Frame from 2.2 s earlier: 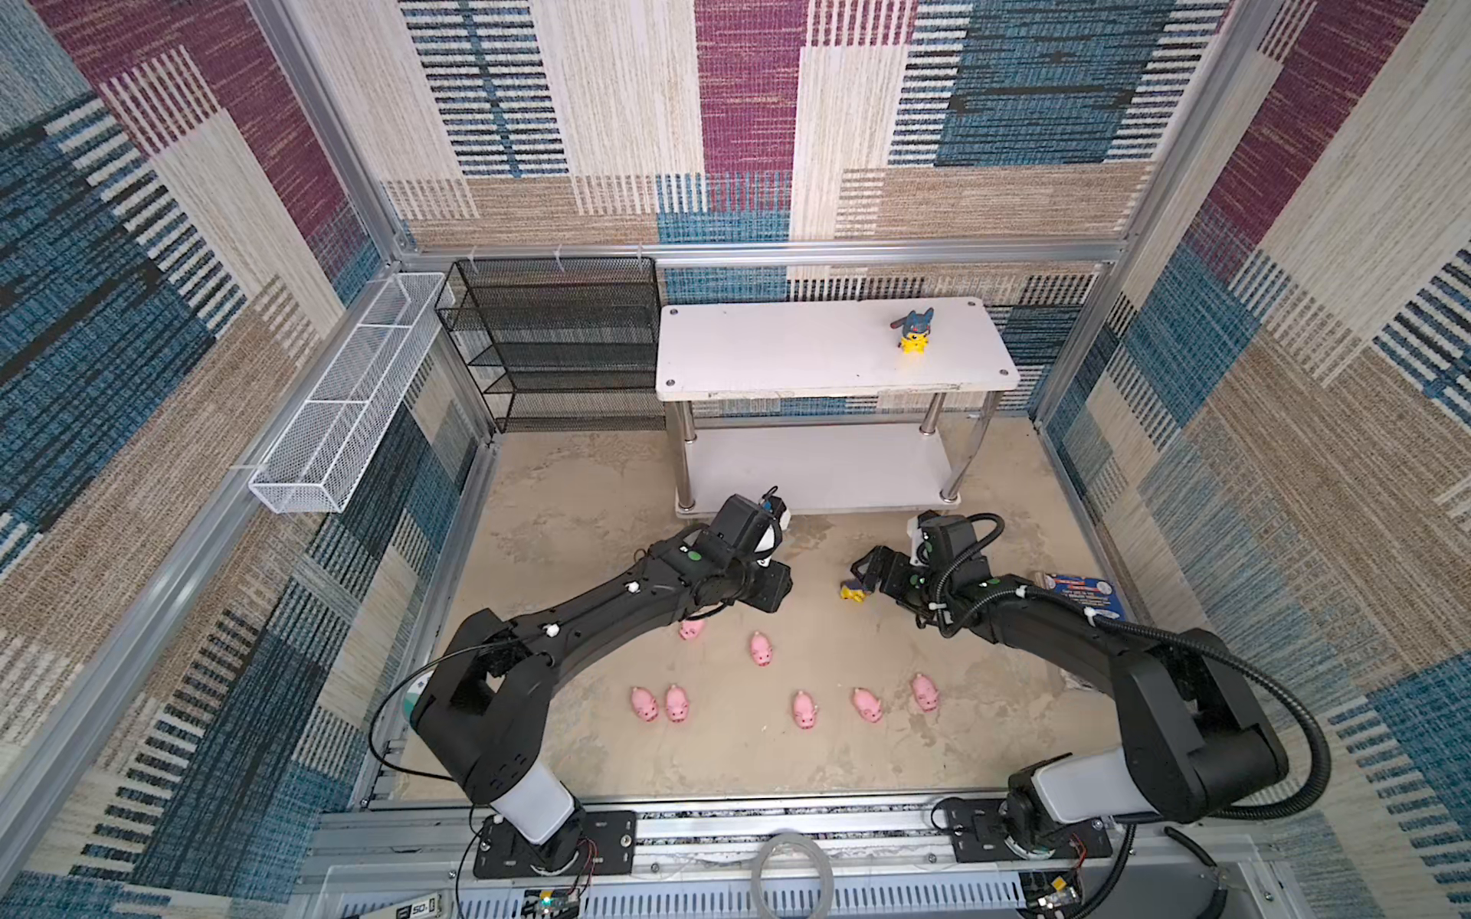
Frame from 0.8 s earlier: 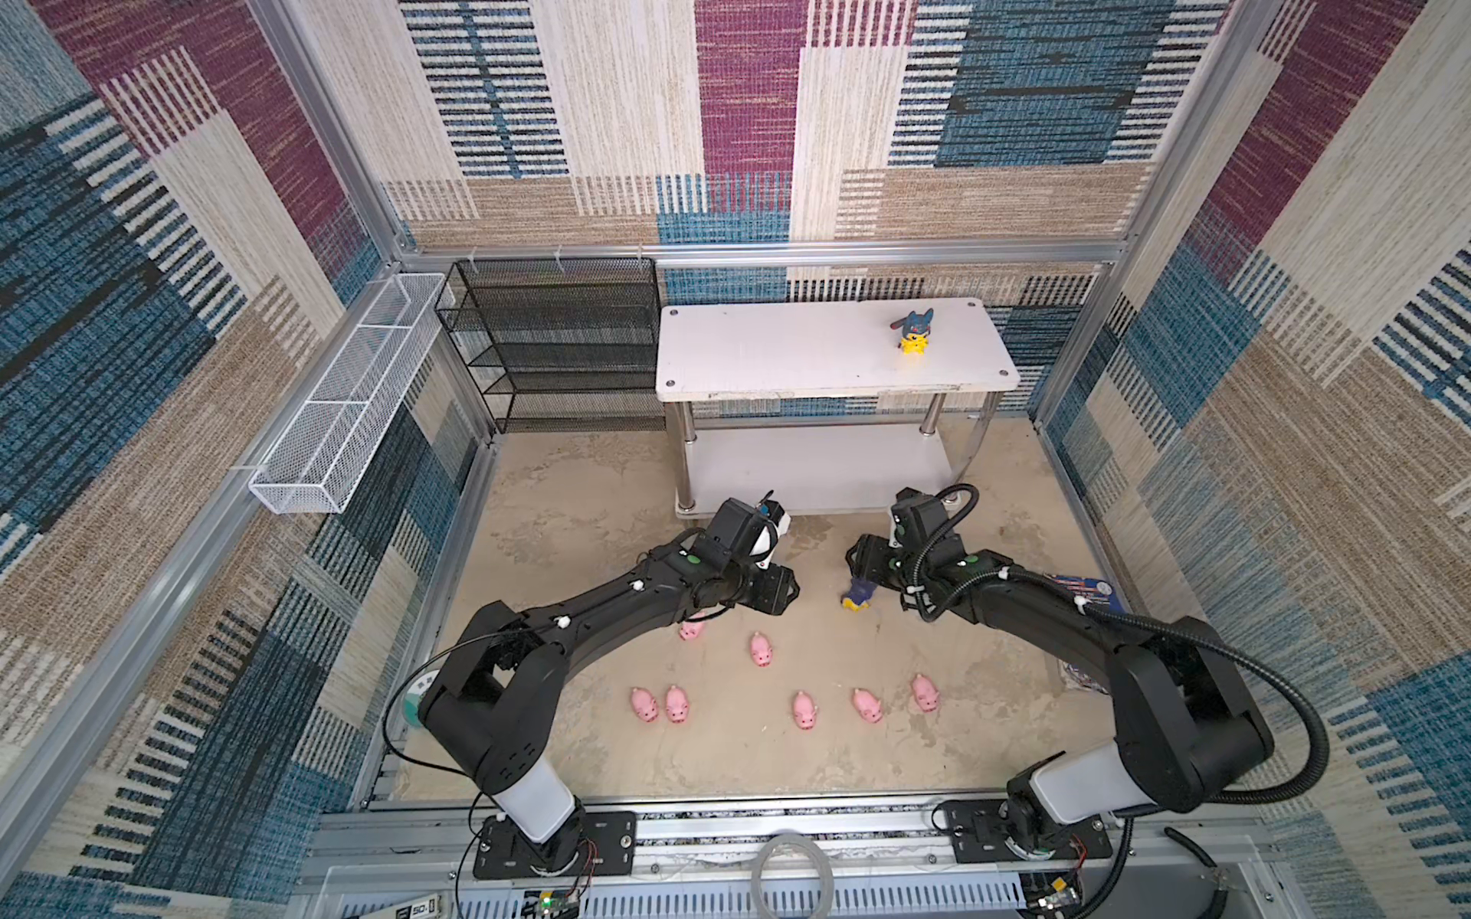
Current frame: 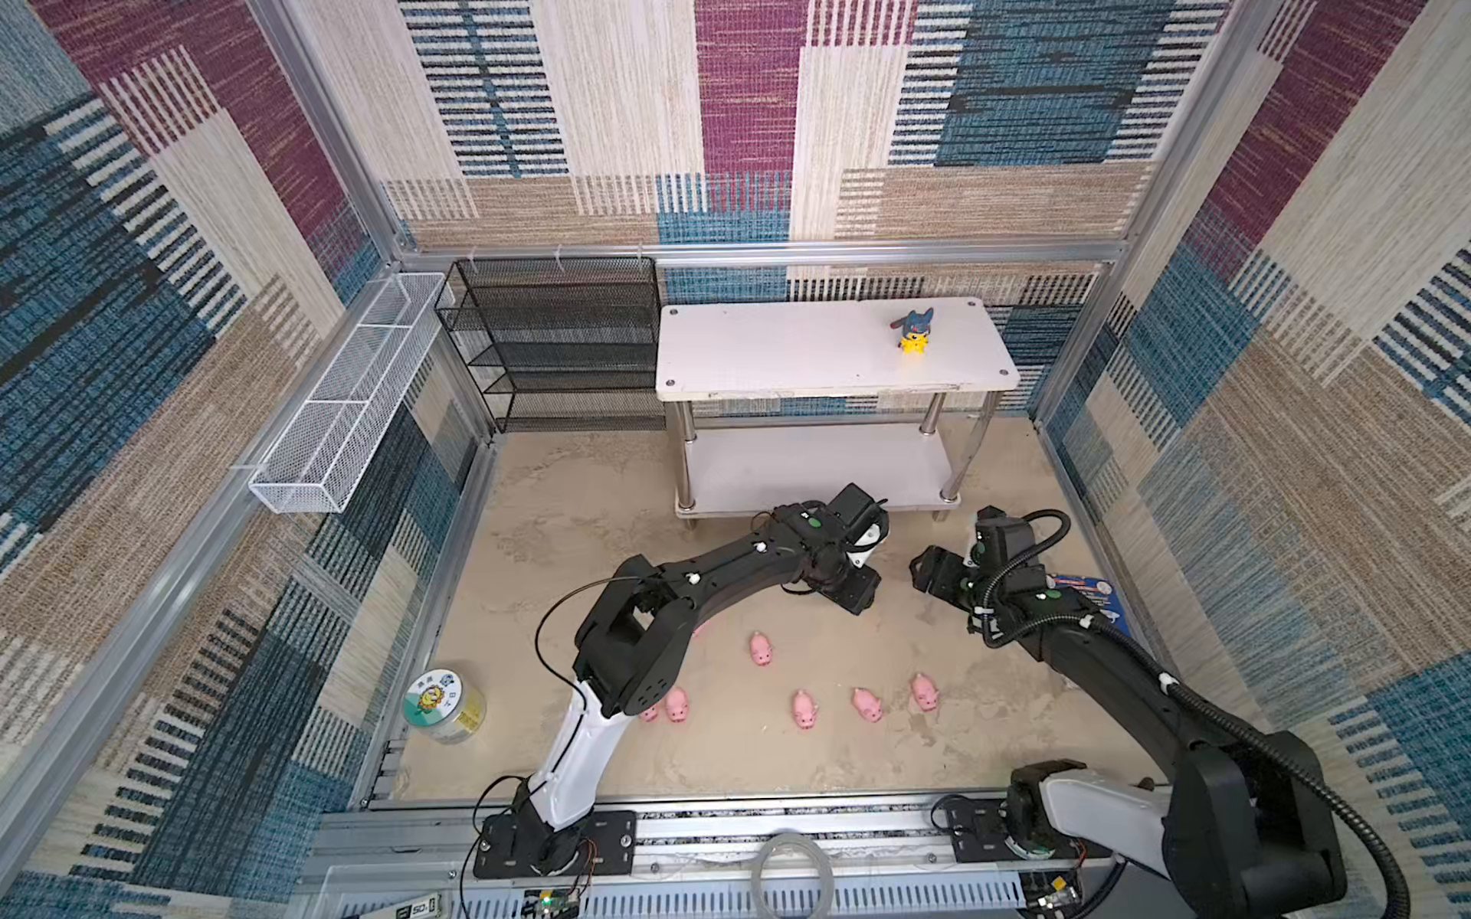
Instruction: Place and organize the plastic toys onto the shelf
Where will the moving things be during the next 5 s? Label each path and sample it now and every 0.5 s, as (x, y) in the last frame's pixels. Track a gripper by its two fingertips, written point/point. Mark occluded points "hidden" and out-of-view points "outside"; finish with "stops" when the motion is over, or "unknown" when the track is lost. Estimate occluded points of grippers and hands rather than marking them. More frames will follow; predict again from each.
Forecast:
purple and yellow figurine: hidden (860, 590) hidden hidden hidden hidden (855, 559) (853, 560) (856, 549) (859, 534) (855, 506)
robot's left gripper: (846, 590)/(872, 605) (848, 588)/(873, 603) (851, 592)/(865, 601) (844, 597)/(861, 607) (855, 593)/(869, 604) (855, 566)/(867, 578) (856, 564)/(867, 575) (854, 564)/(865, 575) (855, 562)/(866, 573) (851, 560)/(870, 581) (811, 556)/(849, 591)
robot's right gripper: (912, 565)/(955, 584) (913, 562)/(955, 581) (913, 559)/(956, 578) (896, 558)/(935, 570) (873, 560)/(901, 561) (849, 578)/(870, 577) (848, 558)/(865, 553) (850, 555)/(858, 550) (850, 549)/(857, 547) (851, 536)/(859, 532) (857, 498)/(870, 494)

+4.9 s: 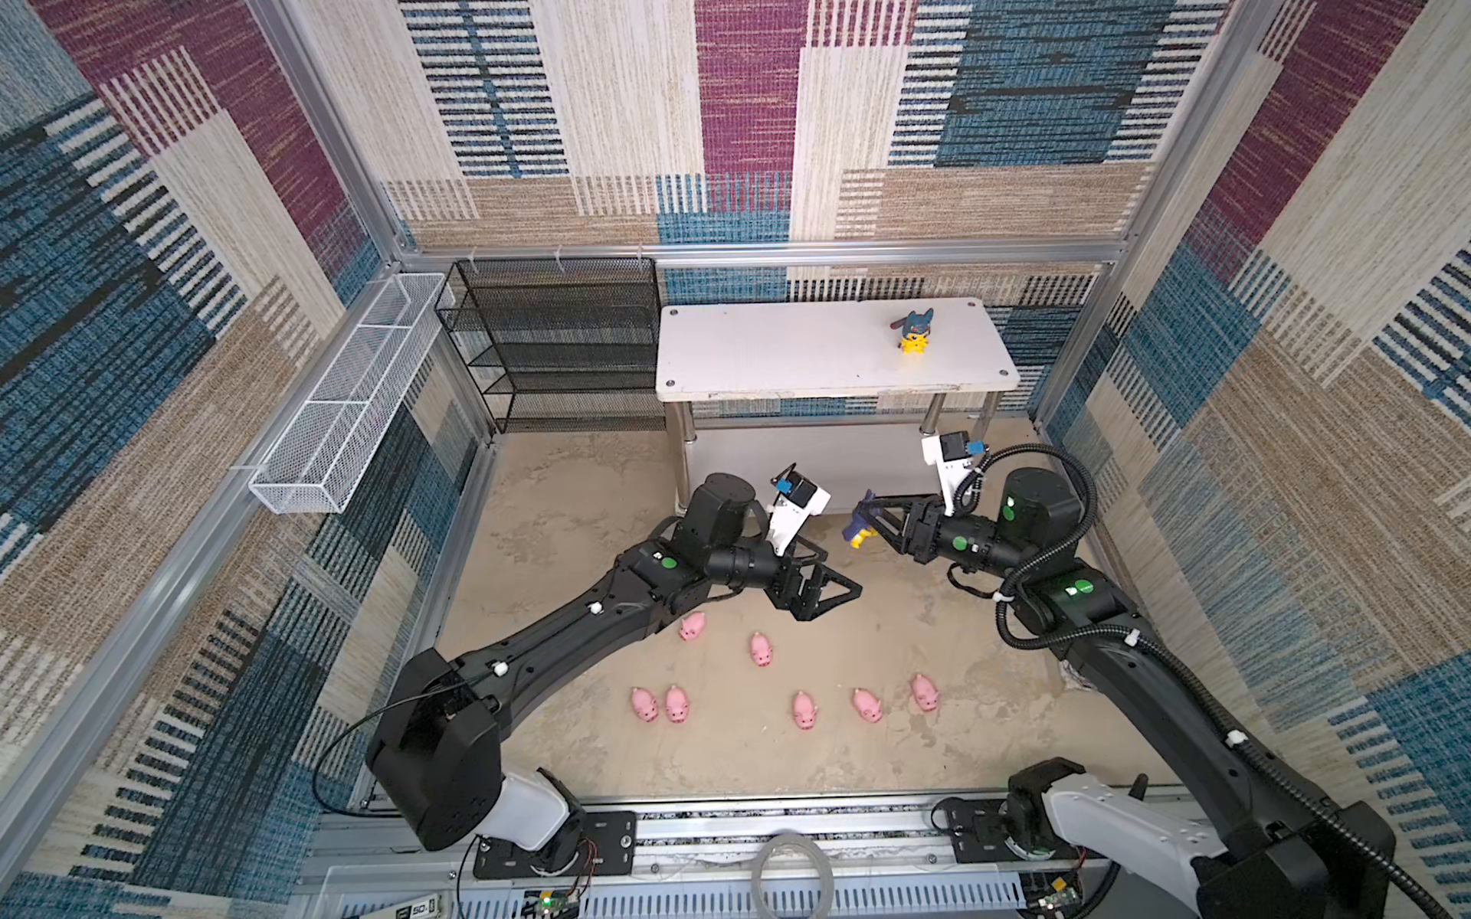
purple and yellow figurine: (862, 522) (827, 443) (793, 365) hidden hidden hidden hidden hidden hidden hidden hidden
robot's left gripper: (826, 557)/(859, 591) (752, 542)/(805, 573) (692, 525)/(756, 546) (677, 522)/(744, 541) (687, 520)/(753, 538) stops
robot's right gripper: (858, 507)/(870, 504) (819, 447)/(836, 440) (780, 345)/(805, 338) (778, 316)/(805, 310) (791, 318)/(819, 314) (811, 316)/(838, 313) (815, 318)/(842, 315) (818, 323)/(844, 321) stops

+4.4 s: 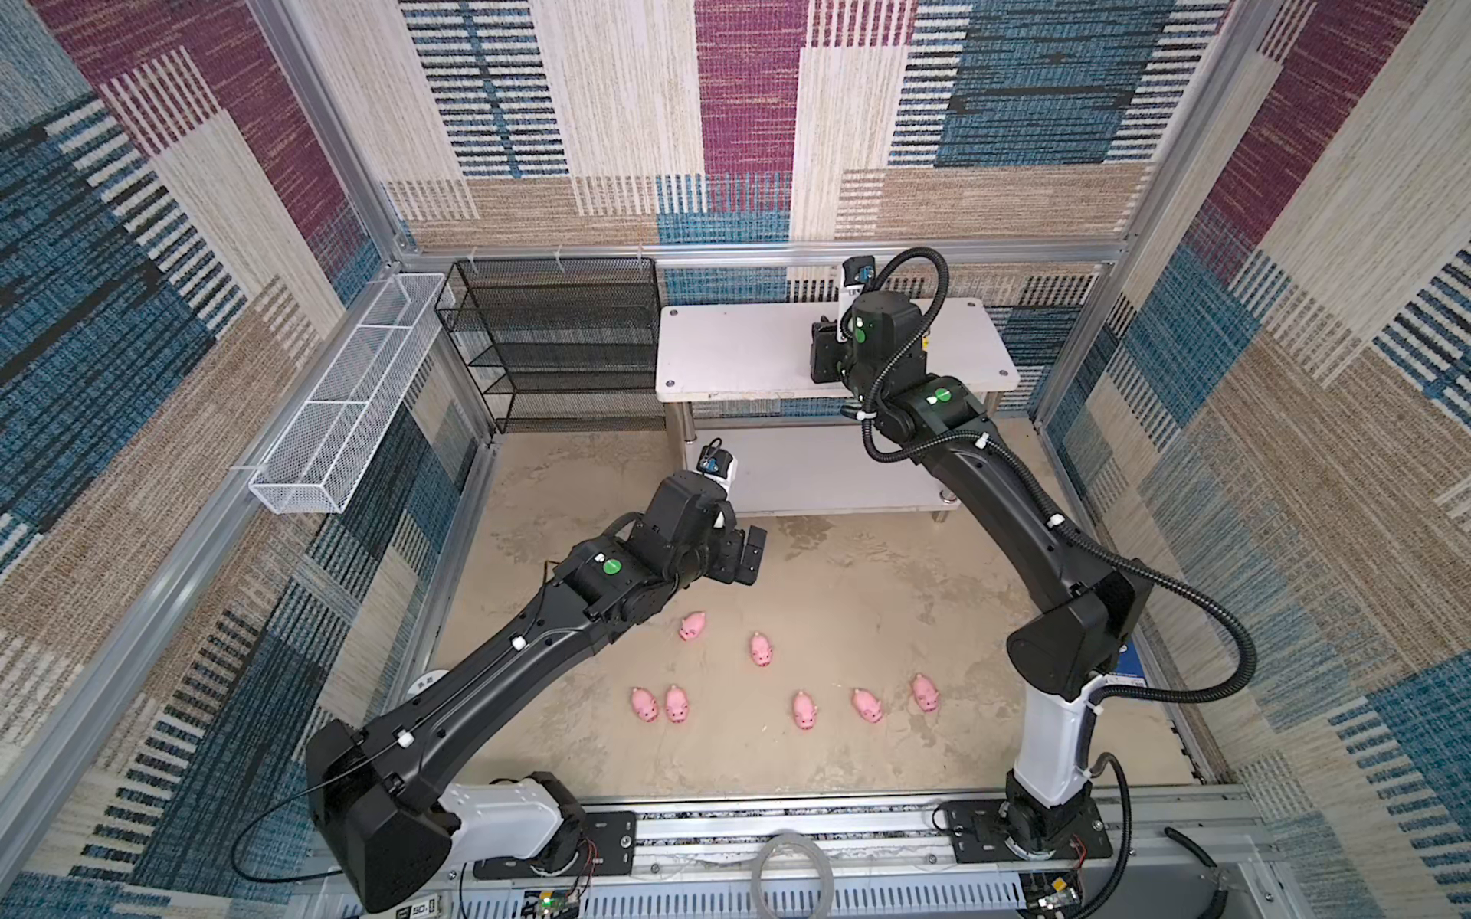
robot's left gripper: (697, 518)/(762, 538) (697, 518)/(762, 538) (698, 518)/(763, 538) (699, 517)/(764, 537) (699, 516)/(764, 537) (690, 510)/(757, 530) (678, 558)/(743, 578) (694, 589)/(746, 603) (700, 559)/(753, 573) (683, 540)/(740, 555) (674, 535)/(732, 549)
robot's right gripper: (813, 329)/(841, 326) (811, 331)/(841, 329) (809, 340)/(843, 337) (801, 338)/(851, 333) (797, 328)/(864, 322) (831, 313)/(904, 306) (890, 466)/(941, 463) (873, 549)/(911, 549) (849, 435)/(877, 432) (825, 348)/(851, 344) (805, 362)/(829, 359)

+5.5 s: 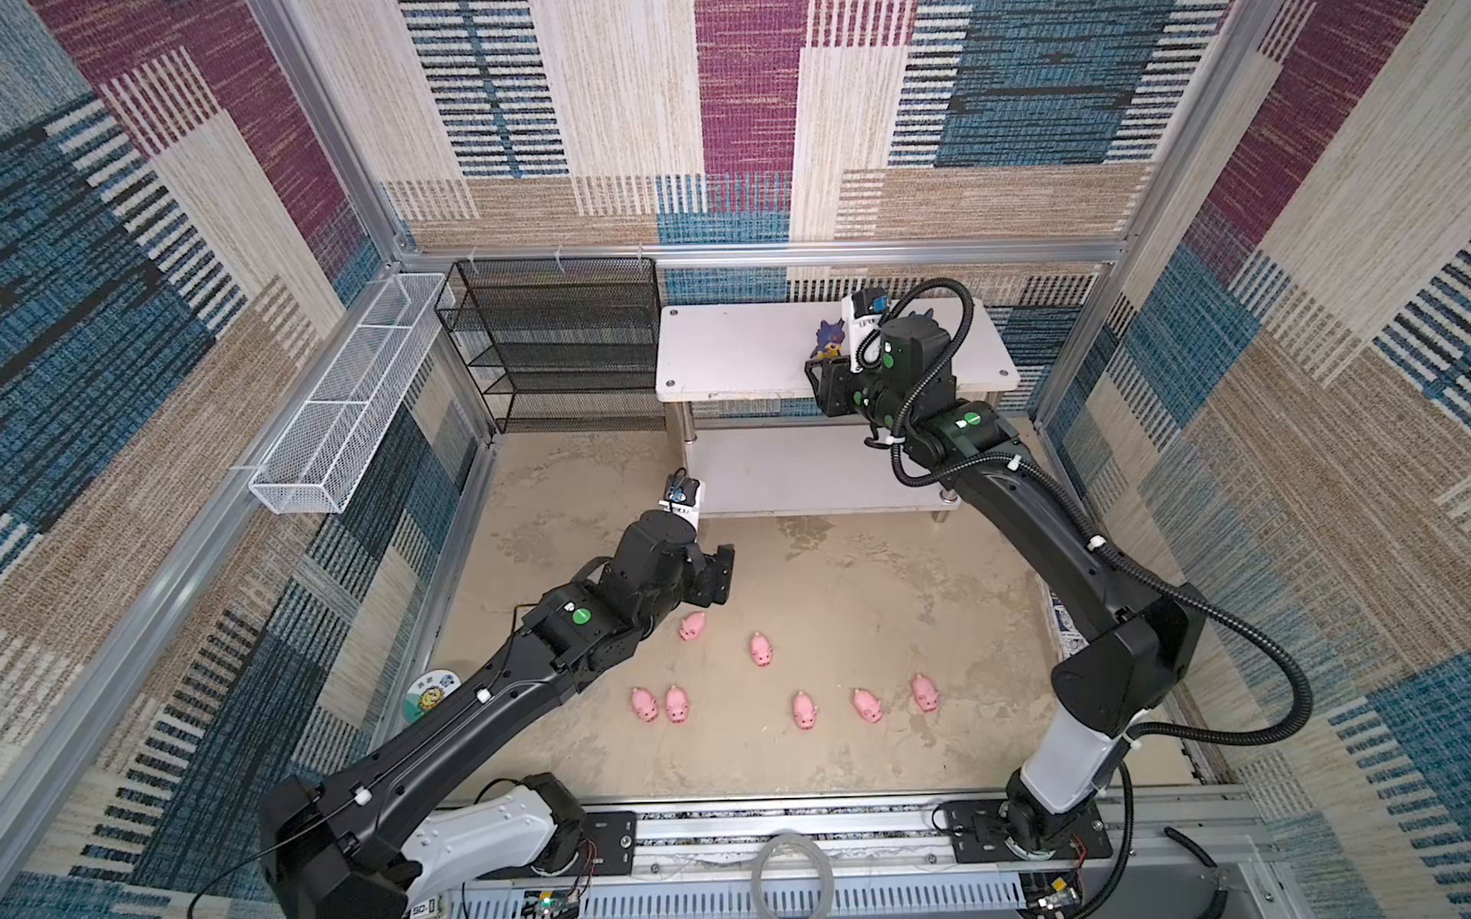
robot's left gripper: (673, 535)/(731, 549) (671, 535)/(729, 549) (670, 537)/(728, 551) (670, 538)/(727, 552) (669, 539)/(727, 553) (671, 540)/(727, 553) (671, 534)/(728, 548) (667, 528)/(728, 542) (677, 565)/(735, 579) (678, 599)/(734, 610) (683, 608)/(738, 619)
robot's right gripper: (806, 366)/(831, 363) (800, 367)/(826, 364) (795, 362)/(821, 360) (792, 359)/(818, 357) (791, 359)/(818, 357) (796, 362)/(827, 360) (815, 350)/(852, 347) (883, 396)/(931, 394) (891, 513)/(943, 517) (886, 573)/(935, 580) (883, 600)/(930, 609)

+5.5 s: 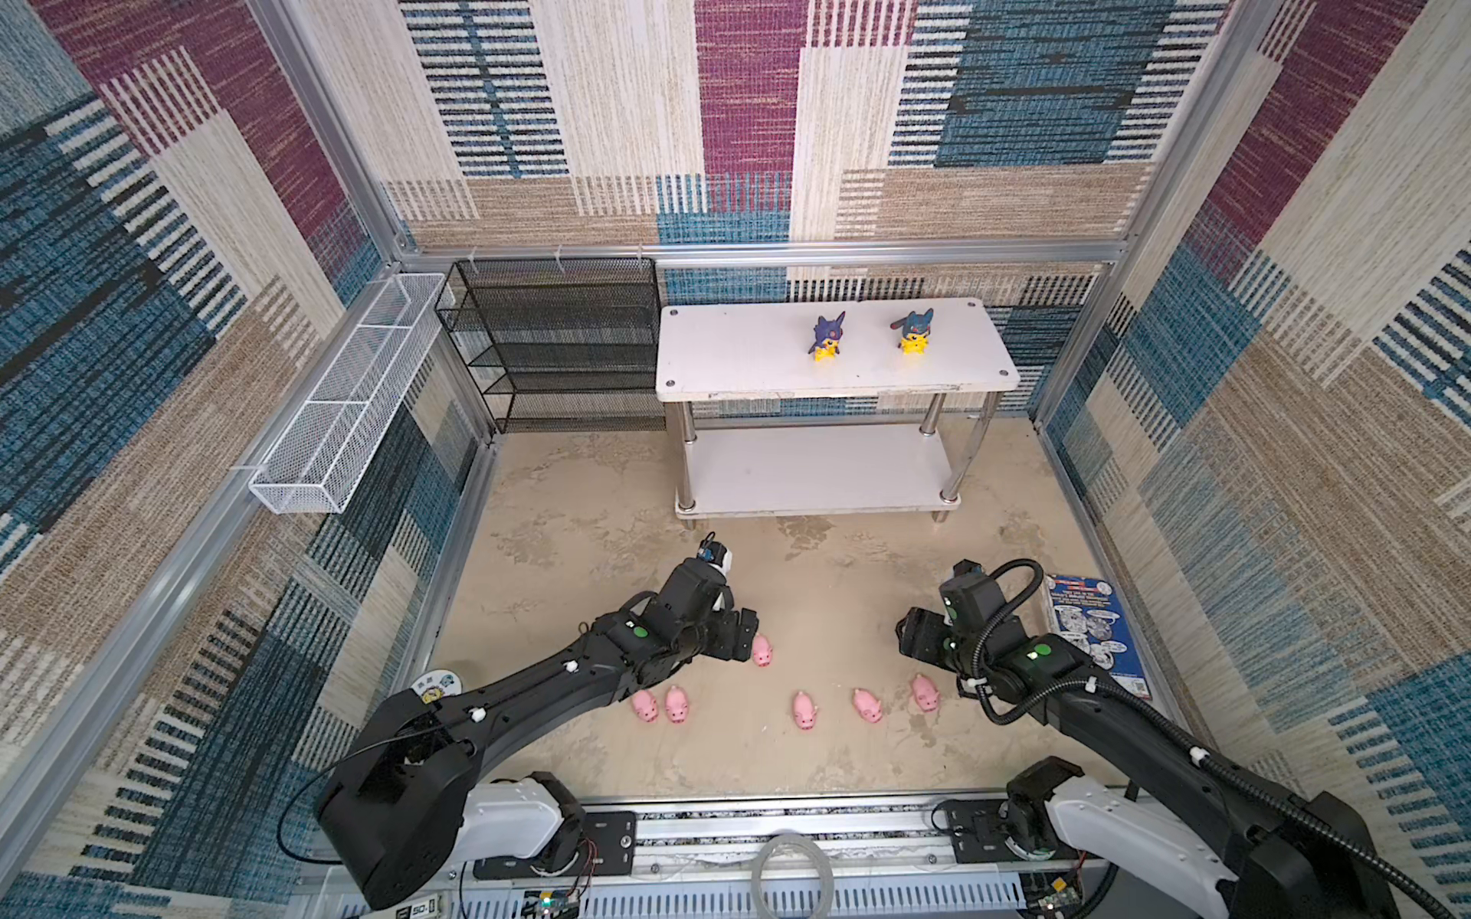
pink toy pig: (924, 692) (924, 692) (924, 696) (919, 696) (906, 675) hidden (846, 602) hidden hidden hidden hidden
robot's right gripper: (897, 628)/(939, 642) (890, 655)/(931, 669) (895, 672)/(936, 687) (899, 688)/(931, 698) (879, 647)/(900, 652) (830, 591)/(857, 591) (828, 588)/(865, 588) (832, 599)/(866, 599) (829, 596)/(862, 595) stops

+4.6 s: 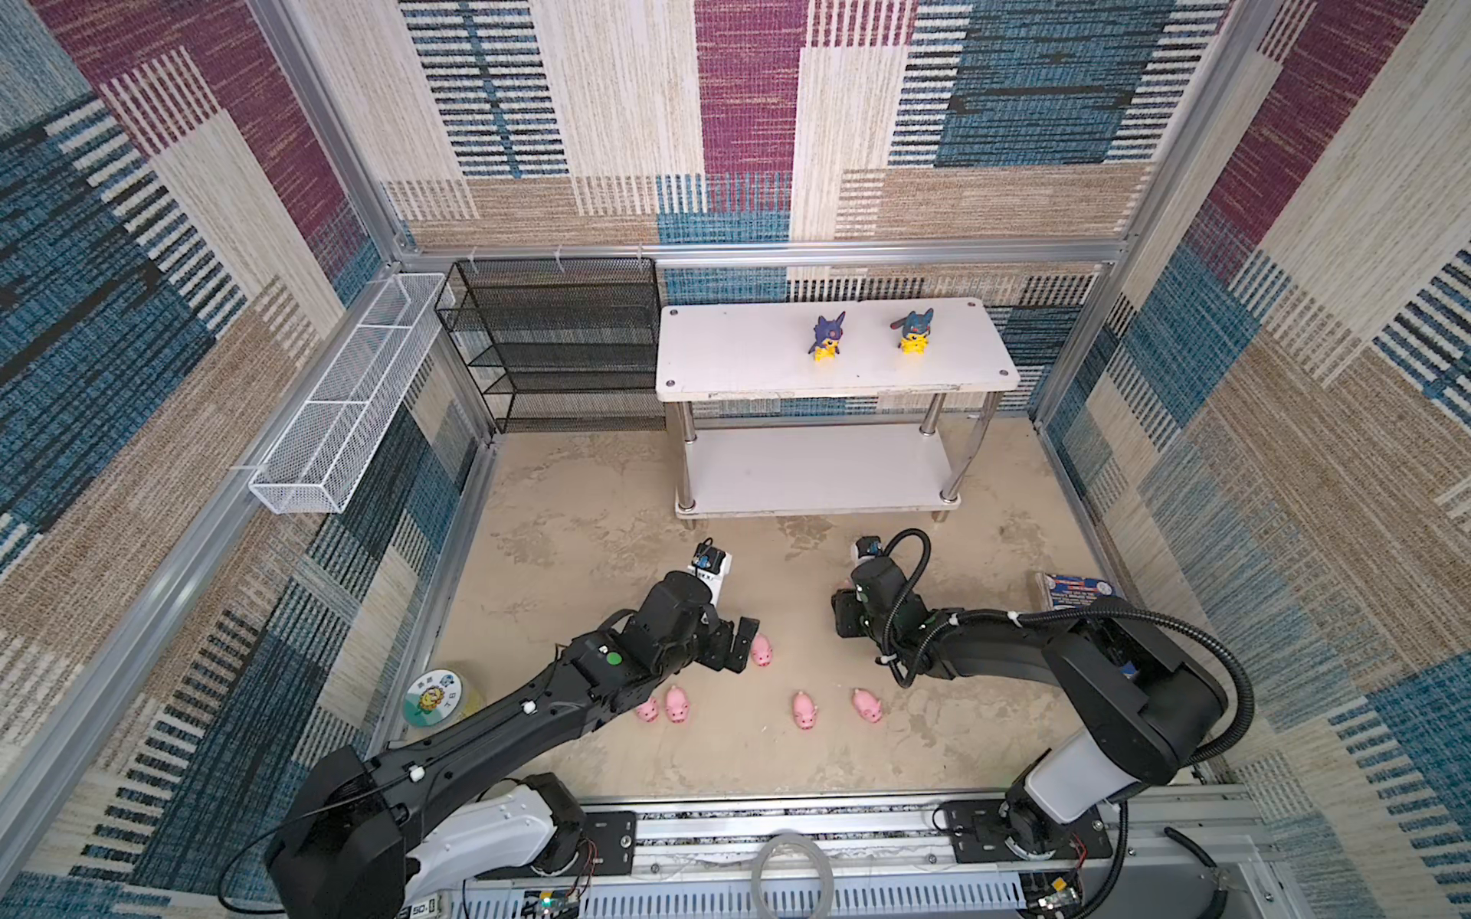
pink toy pig: hidden hidden (843, 538) (873, 505) hidden hidden (894, 478) stops
robot's left gripper: (700, 602)/(757, 625) (699, 601)/(756, 624) (705, 596)/(762, 620) (707, 591)/(763, 617) (704, 592)/(760, 618) (709, 589)/(765, 616) (712, 586)/(768, 613) (704, 593)/(760, 621) (692, 618)/(748, 643) (692, 637)/(747, 660) (694, 639)/(749, 661)
robot's right gripper: (833, 601)/(856, 600) (832, 592)/(851, 592) (833, 543)/(852, 541) (863, 503)/(883, 501) (879, 489)/(899, 487) (882, 482)/(906, 480) (882, 483)/(912, 481) (881, 512)/(912, 512) (848, 595)/(880, 589) (844, 679)/(875, 674) (856, 716)/(889, 713)

